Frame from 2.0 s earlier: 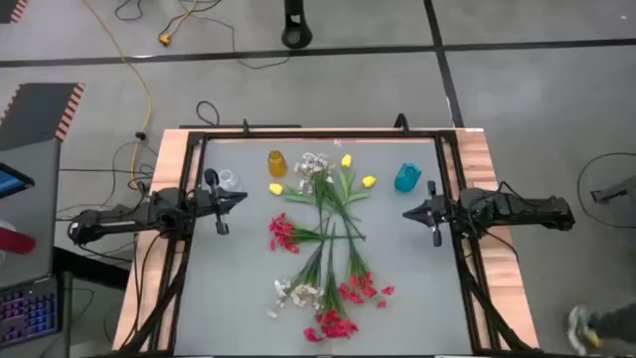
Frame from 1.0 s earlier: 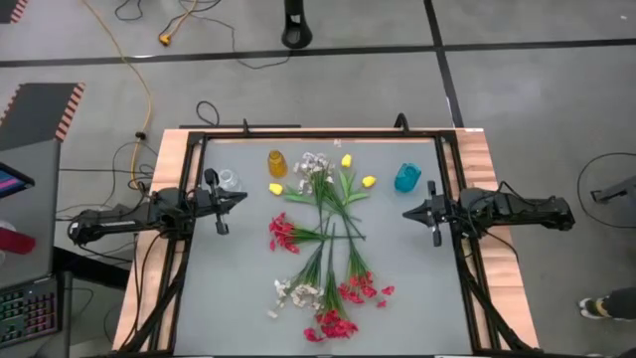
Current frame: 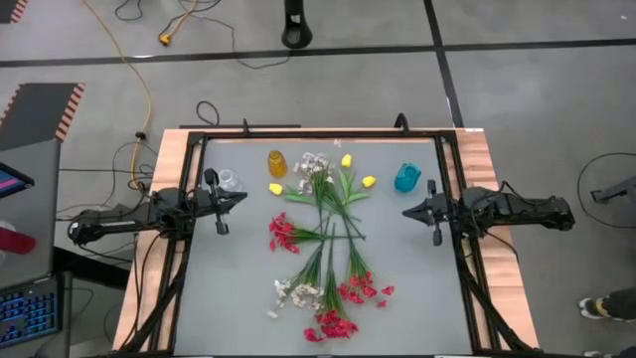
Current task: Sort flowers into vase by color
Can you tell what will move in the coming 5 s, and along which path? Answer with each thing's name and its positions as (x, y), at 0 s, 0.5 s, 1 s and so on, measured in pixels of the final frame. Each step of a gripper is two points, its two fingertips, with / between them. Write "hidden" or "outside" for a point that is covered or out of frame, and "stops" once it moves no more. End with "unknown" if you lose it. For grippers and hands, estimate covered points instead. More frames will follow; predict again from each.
robot's right gripper: (403, 214)/(403, 213) (404, 207)/(404, 205) (405, 205)/(403, 193) (392, 197)/(391, 183) (347, 198)/(353, 185) (322, 204)/(332, 193) (313, 210)/(324, 200) (315, 206)/(326, 197) (314, 210)/(325, 201) stops

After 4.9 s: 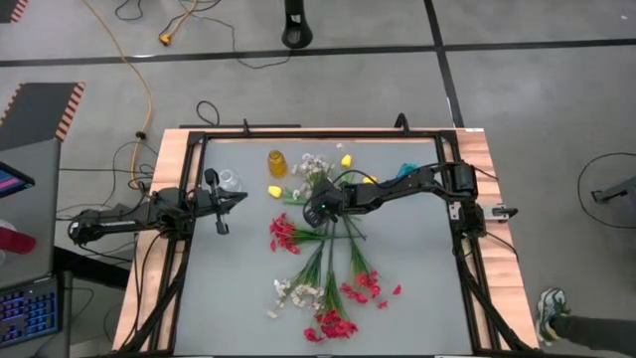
white flower bunch: (317, 183) (311, 184) (306, 177) (318, 158) (370, 133) (404, 118) (407, 117) (408, 112) (408, 117) (409, 121) (409, 123)
red flower bunch: (300, 235) (309, 235) (321, 235) stops
red flower bunch: (362, 271) (374, 264) (389, 256) stops
red flower bunch: (332, 304) (352, 301) (383, 291) stops
white flower bunch: (305, 278) (330, 283) (352, 280) stops
robot's right gripper: (313, 207)/(321, 201) (316, 205)/(318, 204) (317, 198)/(319, 197) (328, 174)/(329, 173) (385, 150)/(386, 149) (403, 148)/(404, 147) (410, 144)/(412, 143) (407, 133)/(409, 132) (406, 139)/(408, 138) (407, 145)/(409, 144) (407, 146)/(409, 145)

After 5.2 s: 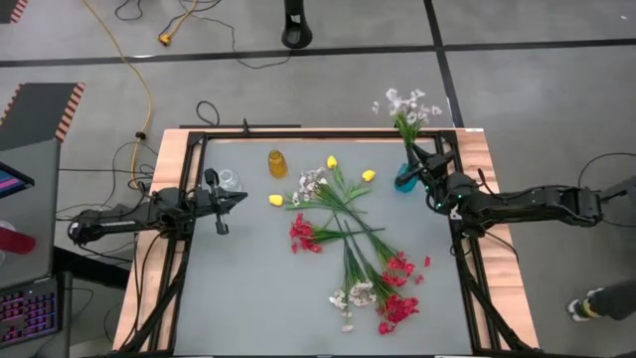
white flower bunch: (408, 123) (412, 134) (415, 144) stops
red flower bunch: (321, 235) (321, 235) (321, 235) (321, 235) (321, 235) (321, 235) (321, 235) (321, 235) (321, 235) (318, 231) (306, 210)
red flower bunch: (389, 256) (389, 256) (389, 256) (389, 256) (389, 256) (389, 256) (389, 256) (389, 256) (389, 256) (390, 256) (400, 241)
robot's right gripper: (405, 146)/(411, 144) (402, 149)/(417, 143) (402, 152)/(418, 144) (401, 171)/(414, 158) (382, 213)/(389, 195) (349, 238)/(353, 219) (323, 239)/(325, 222) (327, 240)/(329, 225) (334, 239)/(335, 230) (332, 235)/(332, 234) (317, 216)/(317, 215)

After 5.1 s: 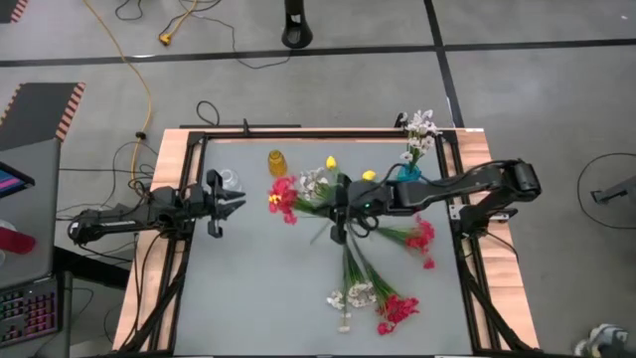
red flower bunch: (303, 205) (296, 194) (296, 180) (296, 180) (296, 179) (296, 179) (296, 179) (293, 178) (281, 159) (268, 138) (257, 121)
robot's left gripper: (245, 196)/(245, 202) (244, 197)/(244, 204) (248, 191)/(248, 203) (266, 189)/(267, 201) (295, 188)/(296, 200) (310, 189)/(310, 202) (310, 190)/(310, 194) (310, 191)/(310, 193) (307, 183)/(307, 184) (288, 151)/(288, 152) (271, 135)/(271, 135)
robot's right gripper: (313, 212)/(313, 211) (299, 199)/(299, 197) (298, 186)/(298, 185) (298, 186)/(298, 185) (298, 186)/(298, 185) (298, 186)/(298, 184) (298, 186)/(298, 184) (297, 189)/(299, 182) (311, 191)/(315, 175) (325, 212)/(327, 195) (324, 222)/(325, 205)

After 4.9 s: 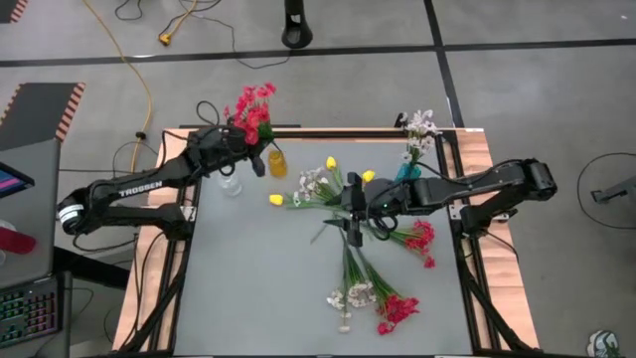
red flower bunch: (257, 120) (257, 125) (256, 129) (257, 136) (261, 146) (260, 151) stops
robot's left gripper: (273, 135)/(273, 136) (269, 135)/(269, 136) (268, 139)/(269, 140) (263, 142)/(269, 150) (251, 151)/(257, 160) (238, 157)/(243, 167) (244, 182)/(246, 193) (248, 199)/(248, 210) (260, 208)/(259, 220) (273, 218)/(272, 229) (278, 220)/(277, 232)
robot's right gripper: (325, 222)/(325, 205) (324, 222)/(325, 205) (324, 222)/(325, 205) (324, 222)/(325, 205) (326, 223)/(327, 206) (335, 226)/(336, 210) (354, 225)/(358, 210) (370, 233)/(376, 220) (382, 236)/(388, 223) (391, 238)/(398, 226) (394, 237)/(396, 234)

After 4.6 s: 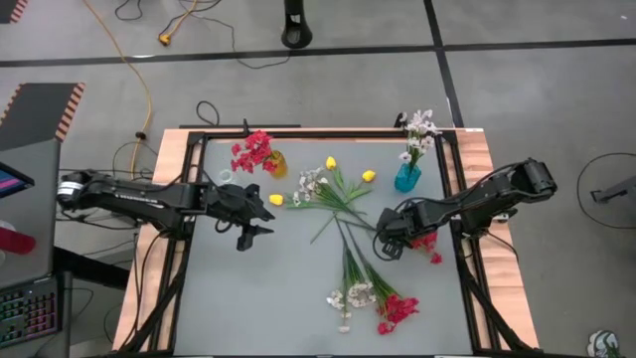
red flower bunch: (405, 237) (393, 235) (381, 234) (365, 235) (347, 234) (339, 234) (335, 232) (331, 228) (332, 230) (333, 236) (332, 237)
robot's left gripper: (274, 219)/(273, 231) (280, 220)/(279, 232) (287, 220)/(285, 232) (290, 230)/(287, 243) (293, 227)/(292, 237) (311, 244)/(311, 249) (324, 247)/(323, 250) (326, 257)/(325, 260) (322, 266)/(321, 270) (321, 262)/(320, 265) (323, 255)/(323, 259)
robot's right gripper: (392, 239)/(398, 228) (394, 236)/(394, 235) (374, 236)/(375, 234) (354, 235)/(354, 233) (340, 238)/(339, 237) (335, 242)/(334, 241) (330, 245)/(329, 244) (323, 241)/(322, 241) (324, 246)/(323, 246) (327, 255)/(326, 255) (323, 246)/(322, 245)

